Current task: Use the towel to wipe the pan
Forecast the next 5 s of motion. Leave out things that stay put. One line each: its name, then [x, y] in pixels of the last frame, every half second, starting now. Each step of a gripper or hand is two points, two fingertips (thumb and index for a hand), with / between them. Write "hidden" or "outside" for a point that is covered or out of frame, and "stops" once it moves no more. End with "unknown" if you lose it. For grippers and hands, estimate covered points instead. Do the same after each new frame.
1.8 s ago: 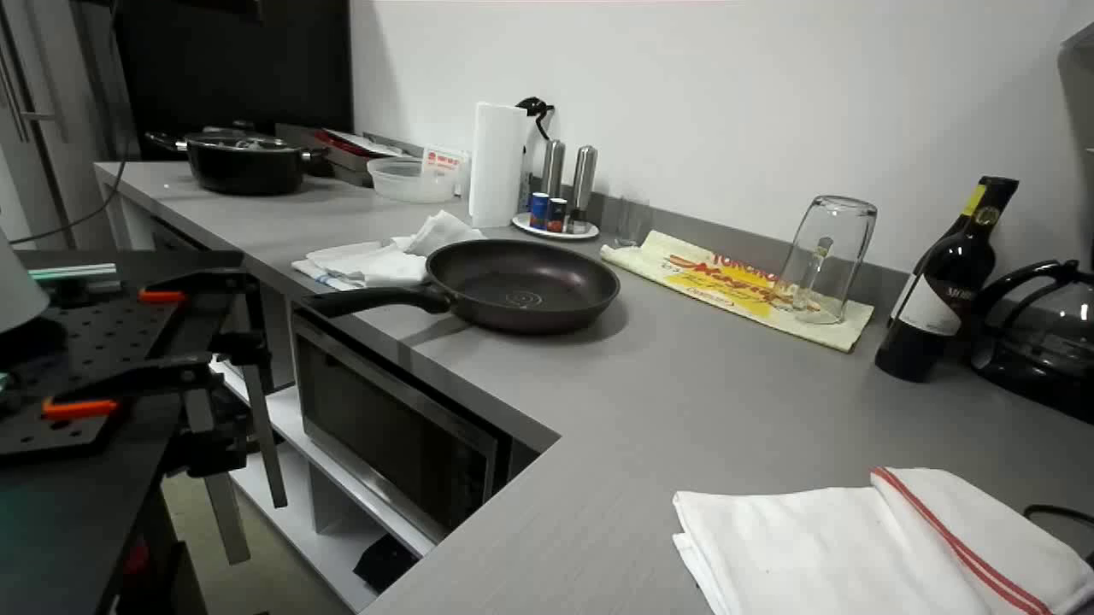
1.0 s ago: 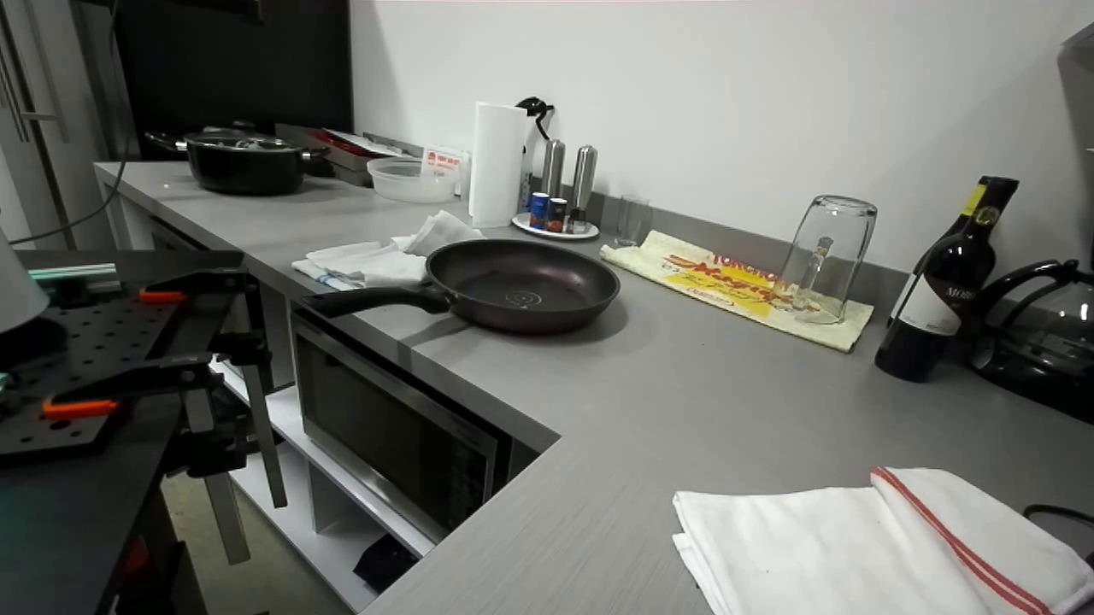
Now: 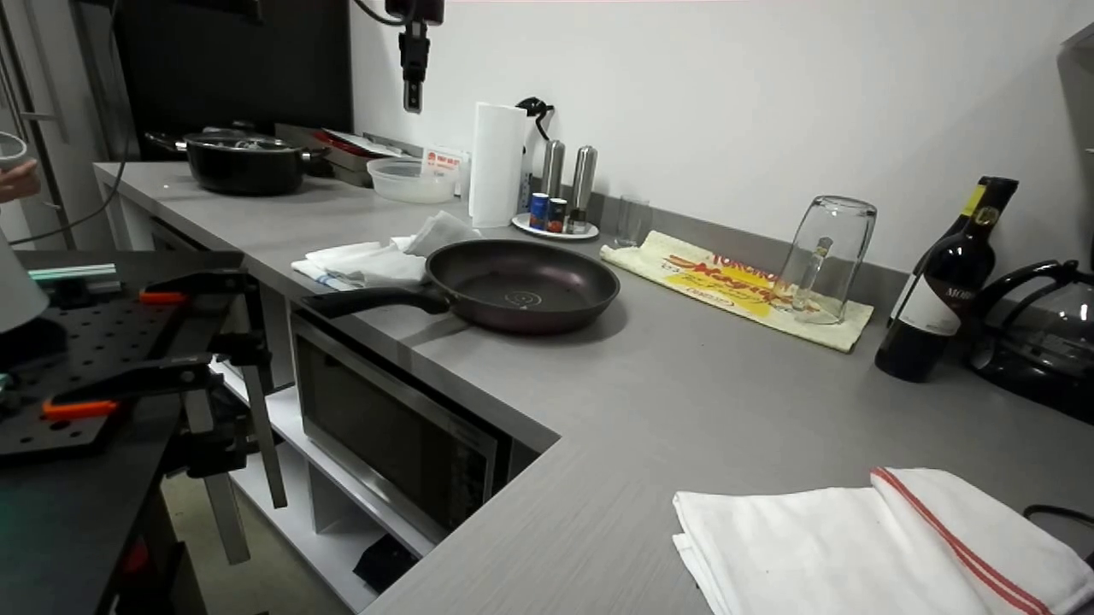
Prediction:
white towel with blue stripe: [431, 239] [431, 239] [431, 239] [431, 239] [431, 239] [431, 239] [430, 240] [429, 242] [419, 223] [404, 182] [443, 145]
white VR controller: [5, 157] [7, 168] [9, 179] [12, 190] [16, 202] [25, 218] hidden hidden hidden hidden hidden
human hand: [3, 161]/[36, 162] [5, 172]/[39, 170] [7, 183]/[42, 180] [9, 195]/[45, 191] [13, 207]/[51, 202] [23, 223]/[61, 218] outside outside outside outside [0, 164]/[5, 176]
gripper: [415, 113]/[413, 112] [442, 165]/[437, 156] [442, 190]/[436, 181] [434, 205]/[430, 195] [432, 216]/[429, 204] [449, 241]/[445, 229] [452, 252]/[449, 242] [448, 253]/[447, 250] [434, 242]/[434, 241] [414, 167]/[414, 166] [453, 126]/[453, 126]

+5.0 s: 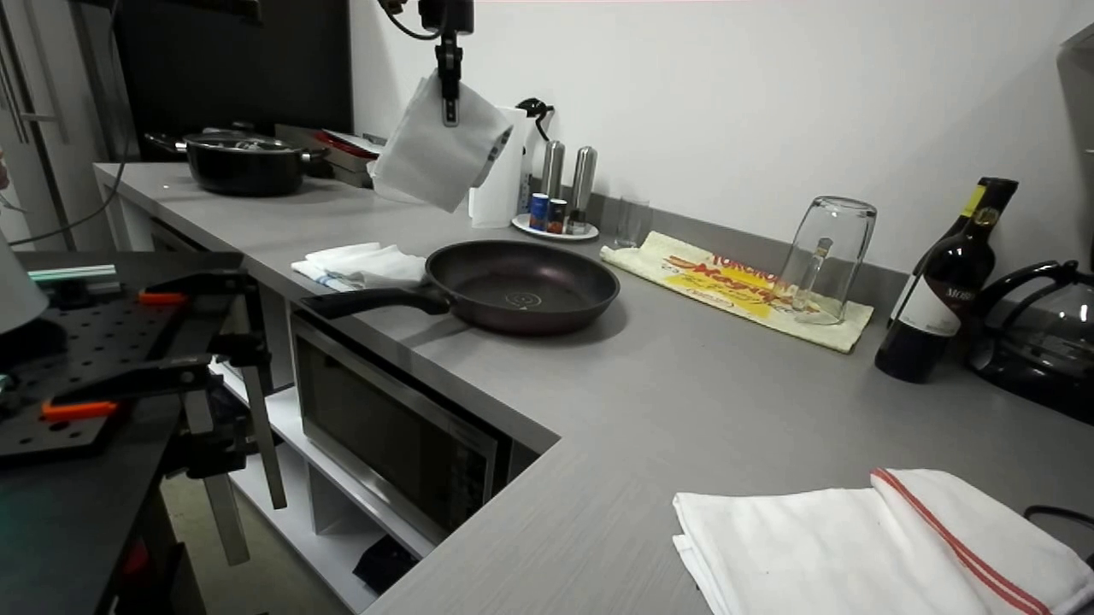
white towel with blue stripe: [443, 145] [476, 168] [485, 207] [474, 228] [459, 246] [443, 252] [448, 258] [468, 270] [488, 282] [534, 286] [575, 283]
human hand: [0, 164]/[5, 176] [2, 188]/[29, 189] [9, 208]/[46, 212] outside outside outside outside outside outside outside outside
gripper: [453, 126]/[453, 126] [491, 153]/[490, 152] [498, 194]/[497, 193] [493, 221]/[493, 219] [454, 248]/[454, 247] [434, 259]/[434, 257] [437, 270]/[437, 269] [447, 292]/[447, 291] [478, 302]/[477, 302] [529, 304]/[528, 305] [579, 304]/[577, 306]

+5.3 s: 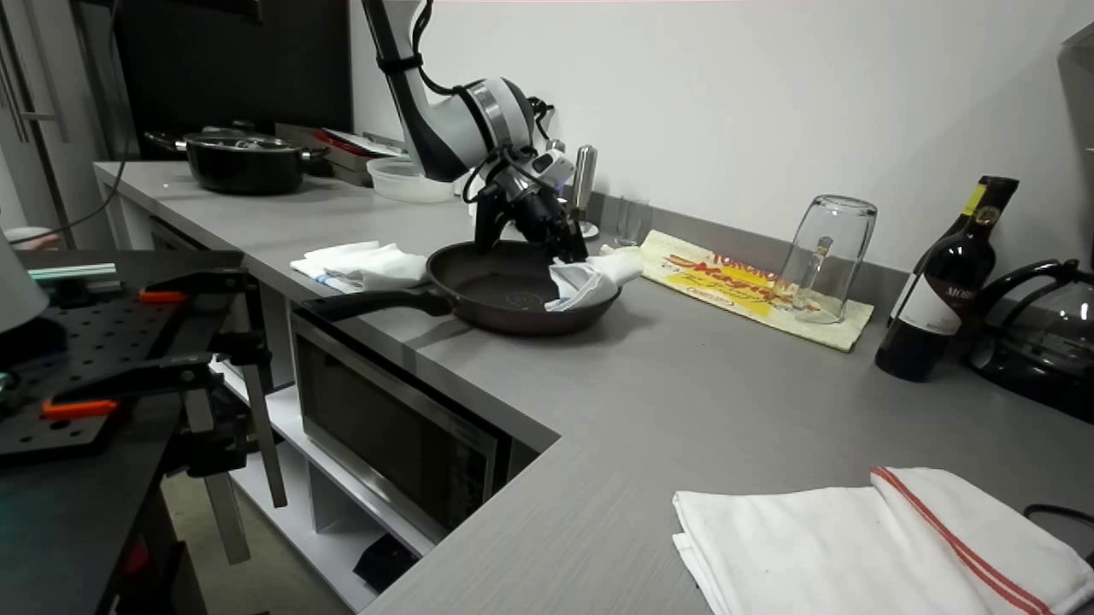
white towel with blue stripe: [591, 278] [562, 244] [469, 170] [390, 127] [399, 146] [421, 183] [431, 206] [432, 208] [434, 222] [434, 239] [434, 239]
white VR controller: [24, 237] hidden hidden hidden [2, 149] [5, 168] [10, 175] [12, 175] [7, 171] [3, 167] hidden
human hand: [20, 243]/[51, 241] outside outside outside [2, 154]/[24, 154] [3, 173]/[31, 172] [9, 181]/[43, 179] [12, 181]/[49, 180] [7, 176]/[38, 175] [2, 173]/[27, 173] outside
gripper: [595, 292]/[593, 295] [566, 233]/[565, 236] [476, 144]/[476, 145] [387, 100]/[388, 101] [403, 123]/[403, 124] [438, 178]/[438, 177] [445, 200]/[445, 199] [443, 203]/[443, 203] [448, 203]/[448, 200] [450, 201]/[451, 194] [445, 183]/[436, 175]

